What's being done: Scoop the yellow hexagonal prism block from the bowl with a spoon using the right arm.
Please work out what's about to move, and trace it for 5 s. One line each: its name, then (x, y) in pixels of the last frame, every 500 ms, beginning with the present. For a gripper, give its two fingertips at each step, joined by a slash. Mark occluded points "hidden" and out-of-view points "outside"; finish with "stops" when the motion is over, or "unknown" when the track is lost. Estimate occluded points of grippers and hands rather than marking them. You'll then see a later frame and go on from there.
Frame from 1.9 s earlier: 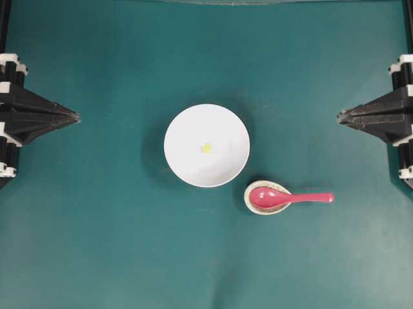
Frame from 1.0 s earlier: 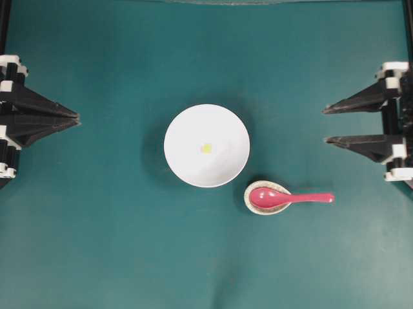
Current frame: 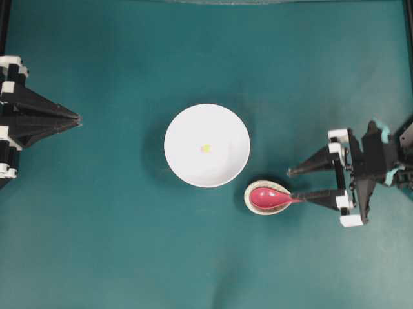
red plastic spoon: (286, 198) (286, 198) (286, 198) (286, 198) (286, 198) (286, 198) (285, 198) (281, 198) (269, 197) (257, 197) (245, 180)
robot's right gripper: (298, 203)/(293, 165) (303, 216)/(300, 179) (301, 217)/(300, 181) (302, 216)/(300, 181) (302, 213)/(300, 184) (302, 211)/(301, 186) (301, 211)/(300, 188) (303, 209)/(298, 181) (316, 247)/(301, 215) (285, 234)/(274, 202) (270, 193)/(264, 161)

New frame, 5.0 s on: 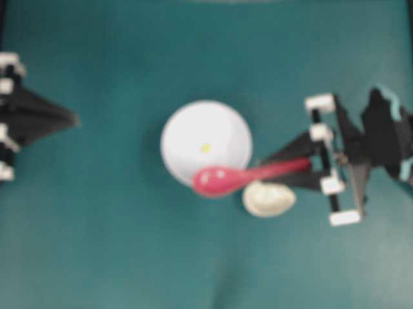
red plastic spoon: (245, 176) (238, 145) (240, 141) (261, 156) (274, 176) (285, 196) stops
robot's left gripper: (76, 110)/(75, 124) (76, 110)/(75, 124) (73, 111)/(72, 125) (69, 108)/(69, 122) (68, 105)/(67, 119) (70, 105)/(69, 119) stops
robot's right gripper: (268, 189)/(263, 157) (262, 149)/(260, 125) (263, 140)/(262, 117) (283, 166)/(281, 147) (311, 190)/(310, 172) (308, 209)/(307, 192) (308, 218)/(305, 185) (308, 212)/(305, 178) (302, 213)/(301, 180) (305, 210)/(304, 177) (303, 211)/(301, 180)

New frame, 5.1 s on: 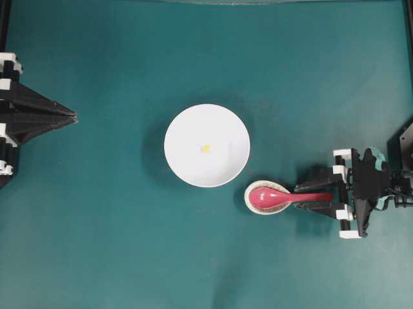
red plastic spoon: (286, 198) (286, 198) (282, 195) (271, 174) (259, 154) (247, 139) (234, 144) (230, 144) (217, 142) (206, 140) (205, 139)
yellow hexagonal block: (206, 149) (206, 149) (206, 149) (206, 148) (207, 148) (207, 148) (207, 148) (204, 148) (190, 145) (178, 143) (179, 142)
robot's right gripper: (303, 213)/(301, 182) (302, 212)/(300, 184) (300, 205)/(298, 182) (296, 178)/(295, 154) (285, 142)/(284, 119) (257, 142)/(255, 120) (247, 148)/(245, 127) (242, 147)/(241, 127) (227, 144)/(226, 123) (217, 144)/(217, 123) (213, 145)/(213, 123)

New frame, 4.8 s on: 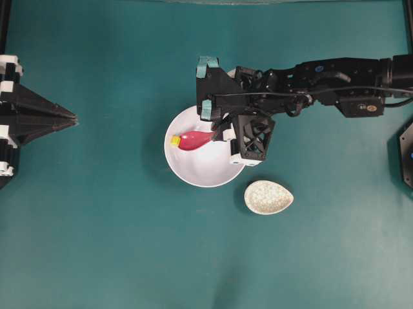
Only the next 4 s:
red plastic spoon: (203, 138) (207, 140) (216, 141) (227, 135) (235, 126) (238, 124) stops
yellow hexagonal block: (176, 141) (184, 142) (194, 142) (203, 135) (208, 125) (211, 122) stops
robot's right gripper: (214, 143)/(214, 121) (216, 149)/(216, 128) (228, 147)/(228, 126) (244, 148)/(246, 125) (255, 136)/(256, 111) (259, 134)/(260, 108) stops

